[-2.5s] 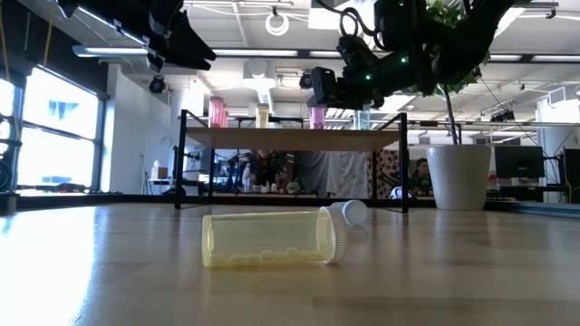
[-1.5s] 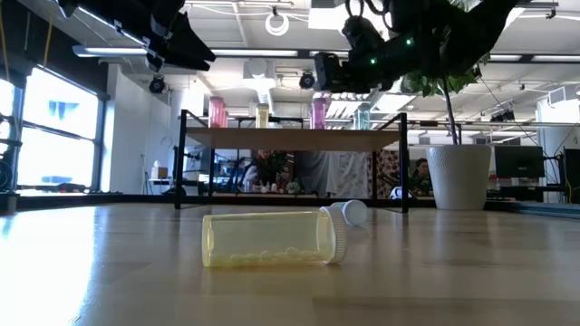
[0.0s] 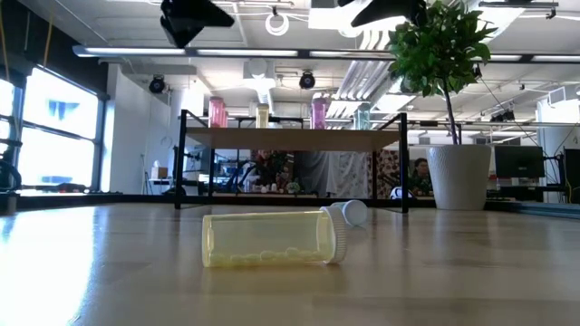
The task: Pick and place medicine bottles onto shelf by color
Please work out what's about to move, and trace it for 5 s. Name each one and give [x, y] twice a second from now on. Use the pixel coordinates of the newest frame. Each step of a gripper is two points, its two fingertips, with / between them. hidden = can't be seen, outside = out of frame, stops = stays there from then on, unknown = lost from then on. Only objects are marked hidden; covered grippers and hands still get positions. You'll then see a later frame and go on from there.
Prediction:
yellow pill bottle: [274, 238] [274, 238] [274, 238] [274, 238] [276, 236] [279, 234] [283, 125] [281, 1] [246, 0] hidden [251, 4]
robot's left gripper: [232, 22]/outside [227, 80]/[221, 51] [263, 132]/[263, 114] [254, 200]/[248, 189] [247, 257]/[239, 266] [244, 263]/[240, 266] [274, 153]/[275, 142] [269, 0]/outside outside [248, 4]/outside [257, 9]/outside
robot's right gripper: [340, 6]/[350, 25] [349, 18]/[358, 35] [354, 25]/[364, 41] [357, 29]/[367, 44] [359, 30]/[369, 45] [360, 24]/[368, 42] outside/[357, 21] outside outside outside outside

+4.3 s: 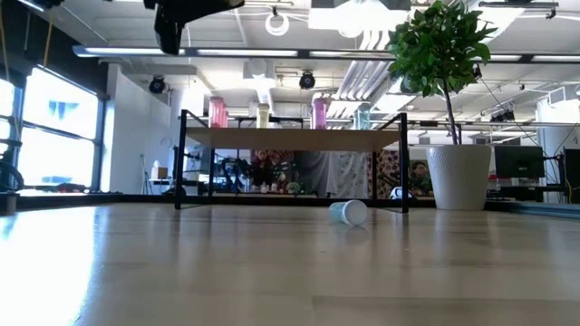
yellow pill bottle: hidden [250, 4] [253, 5] [255, 8] [255, 10] [256, 12] [261, 25] [271, 34] [279, 40] [273, 63] [264, 88]
robot's left gripper: outside [255, 10]/outside [256, 13]/[254, 1] [256, 18]/[254, 6] [257, 19]/[255, 7] [257, 22]/[255, 8] [259, 42]/[255, 12] [255, 58]/[254, 31] [236, 64]/[240, 44] [218, 56]/[228, 44] [217, 56]/[227, 44]
robot's right gripper: outside outside outside outside/[257, 18] outside/[256, 12] [253, 2]/[257, 16] [257, 14]/[261, 27] [269, 29]/[274, 39] [276, 24]/[281, 30] [265, 56]/[270, 61] [257, 74]/[260, 77]

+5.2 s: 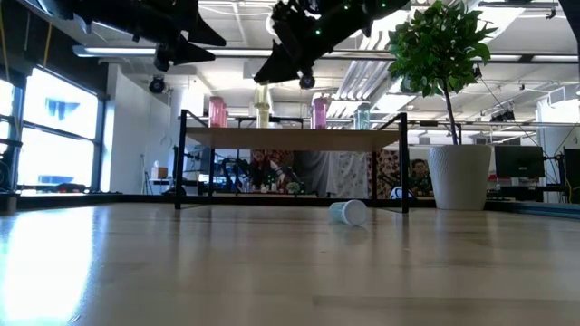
yellow pill bottle: [262, 94] [262, 108] stops
robot's left gripper: [217, 57]/[227, 44] [216, 63]/[226, 51] [216, 63]/[226, 51] [216, 63]/[226, 51] [216, 63]/[226, 52] [216, 63]/[226, 52] [216, 63]/[226, 52] [221, 60]/[228, 47] [225, 43]/[226, 32] [230, 22]/[225, 9] [228, 33]/[218, 20]
robot's right gripper: [255, 79]/[259, 82] [253, 98]/[257, 100] [257, 102]/[261, 104] [256, 104]/[260, 106] [256, 104]/[260, 106] [253, 101]/[258, 103] [251, 90]/[256, 93] [258, 63]/[265, 68] [288, 50]/[296, 58] [324, 44]/[334, 52] [364, 44]/[373, 50]

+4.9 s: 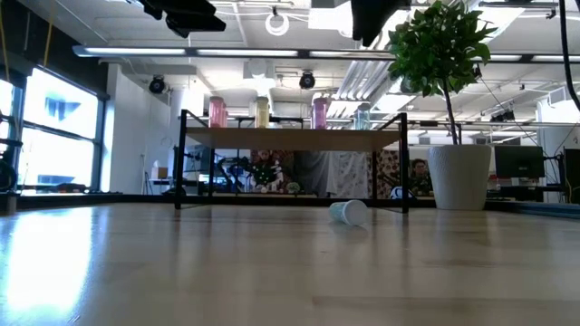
teal pill bottle: [348, 213] [348, 213] [348, 213] [348, 213] [351, 213] [348, 208] [318, 170] [273, 88] [259, 42] [256, 36] [252, 29]
robot's left gripper: [226, 28]/[216, 15] [232, 46]/[223, 34] [232, 46]/[223, 33] [231, 48]/[222, 35] [231, 49]/[222, 36] [231, 49]/[222, 37] [208, 71]/[198, 53] [195, 71]/[191, 38] [216, 41]/outside [229, 42]/[242, 1] [243, 43]/[256, 2]
robot's right gripper: [357, 41]/[366, 47] [393, 78]/[402, 83] [363, 134]/[382, 142] [345, 173]/[374, 185] [343, 204]/[371, 214] [355, 217]/[370, 222] [321, 172]/[331, 180] [285, 94]/[288, 100] [278, 59]/[273, 60] [273, 52]/[266, 47] [267, 46]/[260, 40]

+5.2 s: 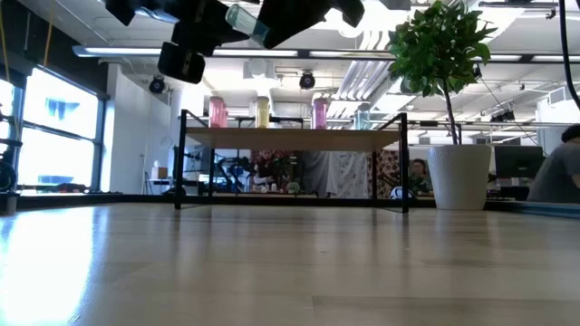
teal pill bottle: [251, 26] [251, 25] [251, 22] [259, 37] [268, 29] [269, 13] [268, 2] [267, 2] [267, 2] [267, 0] [280, 2]
robot's left gripper: [247, 36]/[257, 4] [249, 31]/[254, 14] [250, 28]/[255, 11] [256, 48]/[261, 32] [270, 46]/[273, 33] [279, 22]/[281, 10] [281, 7]/outside [280, 9]/outside [280, 9]/outside [280, 7]/outside [279, 19]/outside
robot's right gripper: [266, 45]/[259, 39] [266, 45]/[259, 38] [265, 41]/[255, 32] [276, 12]/[271, 8] outside outside outside outside outside outside outside

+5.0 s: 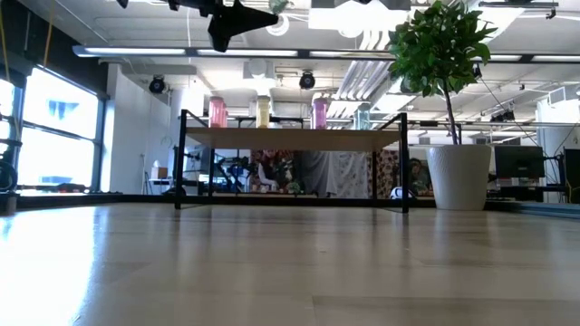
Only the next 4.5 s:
teal pill bottle: [280, 2] [330, 19] [381, 36] [387, 65] [380, 86] [372, 101] [366, 112] stops
robot's left gripper: [279, 19]/outside [278, 27]/[283, 0] [275, 32]/[282, 12] [271, 41]/[280, 24] [269, 46]/[278, 29] stops
robot's right gripper: outside outside [385, 25]/[392, 27] [388, 63]/[396, 64] [367, 86]/[372, 90] [364, 97]/[368, 99] [365, 100]/[368, 103] [364, 102]/[367, 104] [364, 106]/[367, 108] [364, 107]/[367, 109]

